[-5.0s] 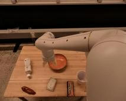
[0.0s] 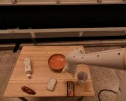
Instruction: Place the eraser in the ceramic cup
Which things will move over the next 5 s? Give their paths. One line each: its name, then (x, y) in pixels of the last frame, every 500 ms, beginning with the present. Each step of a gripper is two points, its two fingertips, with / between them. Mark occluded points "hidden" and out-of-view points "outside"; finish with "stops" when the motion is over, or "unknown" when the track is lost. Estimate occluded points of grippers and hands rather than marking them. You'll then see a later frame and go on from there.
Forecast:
robot's right gripper: (62, 72)/(73, 75) (62, 73)/(74, 76) (62, 73)/(74, 76) (63, 73)/(74, 77) (63, 73)/(74, 77) (63, 74)/(74, 77) (63, 74)/(74, 78) (63, 76)/(75, 78) (64, 79)/(75, 81) (64, 82)/(75, 84) (66, 81)/(71, 82)

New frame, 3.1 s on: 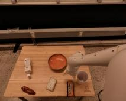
black and orange eraser: (71, 89) (71, 89) (71, 89) (70, 89) (68, 88) (60, 84) (56, 83) stops
white rectangular sponge: (52, 84) (52, 84) (52, 84) (52, 84) (51, 84) (50, 84) (48, 84) stops
robot's right gripper: (63, 74)/(74, 78) (63, 77)/(75, 79) (64, 80)/(75, 82) (64, 82)/(74, 84) (67, 81)/(70, 81) (67, 77)/(68, 77) (66, 73)/(69, 73) (57, 74)/(68, 73) (49, 75)/(62, 72) (47, 77)/(60, 73) (49, 77)/(62, 74)

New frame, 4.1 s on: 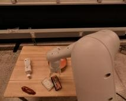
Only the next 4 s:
black and orange eraser: (56, 83) (56, 83) (56, 83) (56, 83) (57, 83) (58, 83) (58, 82) (58, 79) (58, 77)
robot's right gripper: (48, 75)/(61, 72) (47, 77)/(60, 74) (50, 77)/(62, 74) (51, 77)/(63, 75) (53, 79)/(60, 77) (56, 77)/(57, 77) (58, 77)/(58, 77) (57, 73)/(58, 73) (56, 70)/(57, 70)

